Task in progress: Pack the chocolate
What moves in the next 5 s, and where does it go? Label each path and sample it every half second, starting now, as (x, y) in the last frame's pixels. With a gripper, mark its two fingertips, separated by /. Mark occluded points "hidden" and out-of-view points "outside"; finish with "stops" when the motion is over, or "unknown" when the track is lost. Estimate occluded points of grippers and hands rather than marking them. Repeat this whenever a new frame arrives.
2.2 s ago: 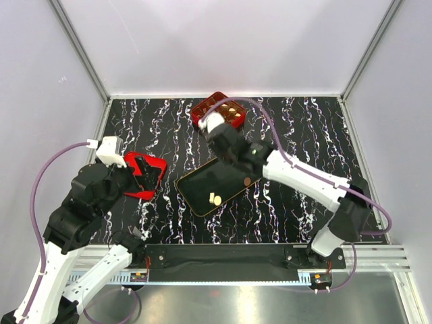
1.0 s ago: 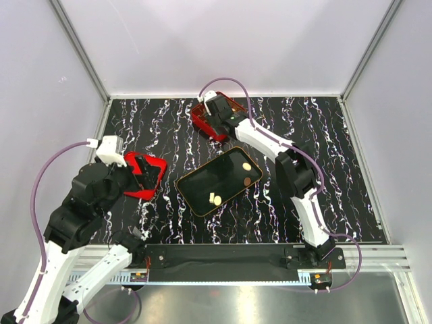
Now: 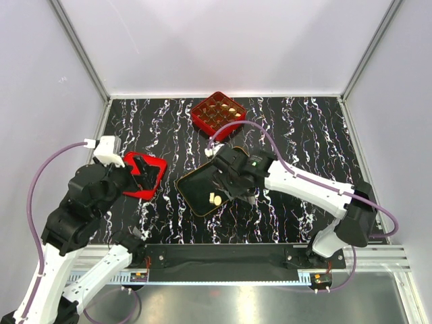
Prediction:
rectangular white chocolate: (211, 198) (211, 198) (211, 198) (208, 183) hidden hidden hidden hidden hidden (217, 120) (217, 120)
metal tongs: (236, 190) (231, 201) (228, 204) (226, 194) (227, 141) (222, 126) (223, 126) (222, 127) (226, 140) (235, 175) (237, 198)
robot's right gripper: (229, 195)/(238, 188) (226, 208)/(236, 201) (225, 209)/(232, 204) (224, 195)/(229, 191) (229, 140)/(235, 137) (227, 123)/(233, 120) (224, 123)/(230, 120) (223, 127)/(230, 123) (227, 129)/(235, 124) (228, 189)/(236, 181) (231, 207)/(240, 196)

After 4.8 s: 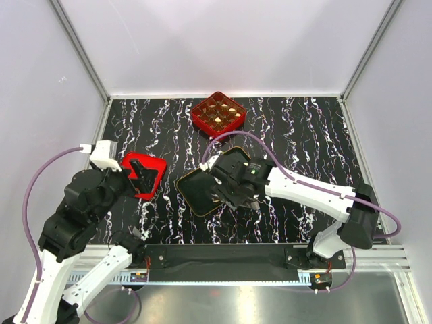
oval white chocolate: (217, 198) hidden hidden hidden hidden hidden hidden (225, 126) stops
metal tongs: (238, 196) (236, 201) (236, 203) (234, 175) (230, 135) (229, 126) (232, 129) (252, 153) (256, 179) (256, 185) (255, 187)
robot's right gripper: (231, 205)/(240, 194) (232, 210)/(241, 199) (235, 211)/(242, 202) (225, 182)/(233, 174) (227, 131)/(235, 126) (229, 129)/(237, 124) (230, 129)/(239, 124) (250, 161)/(261, 155) (253, 187)/(264, 181) (254, 192)/(265, 186) (253, 194)/(262, 188)

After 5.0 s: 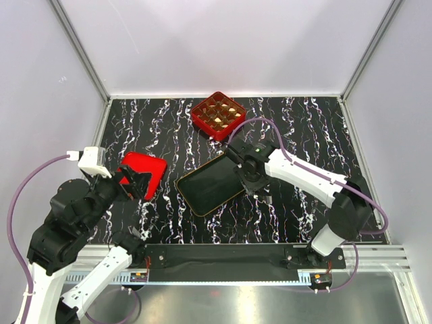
metal tongs: (254, 187) (244, 161) (232, 132) (227, 129) (227, 129) (242, 143) (253, 163) (254, 169) (253, 172) (253, 173) (249, 160)
robot's right gripper: (253, 193)/(261, 188) (242, 169)/(248, 165) (230, 134)/(236, 130) (226, 133)/(233, 129) (225, 133)/(233, 129) (236, 141)/(244, 137) (253, 174)/(263, 169) (252, 174)/(261, 168) (253, 178)/(262, 172) (254, 185)/(262, 179) (255, 182)/(262, 178)

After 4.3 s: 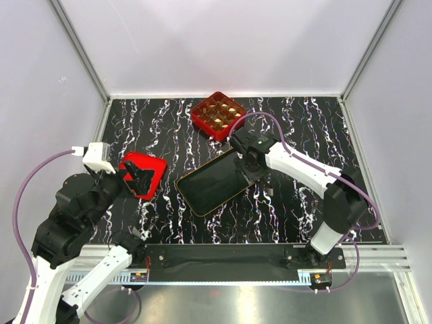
metal tongs: (254, 178) (250, 164) (246, 151) (240, 142) (231, 139) (223, 136) (241, 140) (261, 146) (285, 160) (293, 165) (296, 165)
robot's left gripper: (128, 170)/(153, 170) (128, 170)/(153, 170) (130, 169)/(155, 169) (131, 168)/(156, 168) (130, 167)/(155, 167) (130, 167)/(155, 166) (130, 167)/(155, 166) (133, 166)/(158, 166) (139, 169)/(164, 168) (141, 168)/(167, 165) (141, 168)/(166, 164)
robot's right gripper: (252, 183)/(261, 177) (255, 185)/(262, 180) (251, 170)/(258, 166) (229, 132)/(236, 128) (225, 137)/(231, 133) (223, 138)/(230, 132) (223, 134)/(231, 128) (263, 137)/(273, 132) (289, 161)/(301, 156) (289, 167)/(306, 161) (289, 167)/(308, 162)

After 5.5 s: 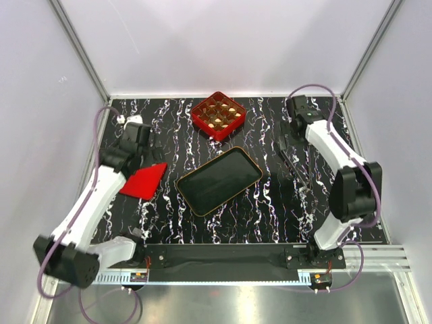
red square lid: (142, 176) (142, 176) (143, 178) (144, 159) (170, 146) (208, 173) (213, 179) (214, 176) (205, 155) (195, 134) (204, 111)
robot's left gripper: (136, 164)/(160, 158) (151, 168)/(168, 169) (158, 174)/(169, 175) (164, 168)/(164, 168) (189, 115)/(189, 115) (219, 168)/(219, 168) (223, 179)/(223, 179) (224, 179)/(224, 179) (212, 140)/(215, 142) (161, 86)/(176, 81) (153, 100)/(172, 93)
robot's right gripper: (287, 148)/(310, 145) (273, 134)/(296, 136) (271, 133)/(292, 136) (268, 134)/(288, 136) (248, 126)/(256, 118) (246, 148)/(245, 123) (234, 169)/(226, 144) (229, 169)/(224, 154) (225, 158)/(224, 156) (210, 120)/(210, 120) (229, 82)/(229, 83)

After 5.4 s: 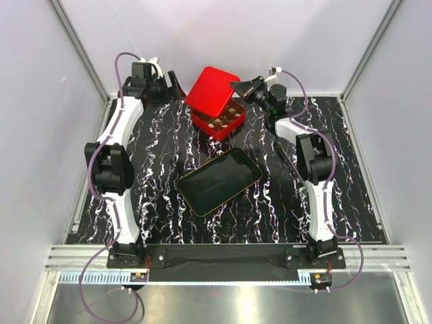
red square lid: (212, 91) (216, 98) (218, 105) (218, 109) stops
robot's left gripper: (168, 102)/(185, 96) (176, 105)/(191, 99) (181, 113)/(194, 107) (185, 113)/(197, 107) (188, 111)/(201, 105) (194, 109)/(206, 103) (196, 107)/(208, 101) (199, 107)/(211, 101) (201, 109)/(212, 102) (202, 108)/(213, 101) (198, 107)/(209, 100)
robot's right gripper: (232, 84)/(232, 85) (236, 93)/(236, 93) (236, 100)/(236, 101) (238, 106)/(238, 107) (240, 108)/(240, 110) (246, 106)/(247, 110) (250, 101)/(252, 105) (237, 88)/(240, 89) (234, 108)/(237, 108) (239, 106)/(242, 107) (240, 108)/(244, 108)

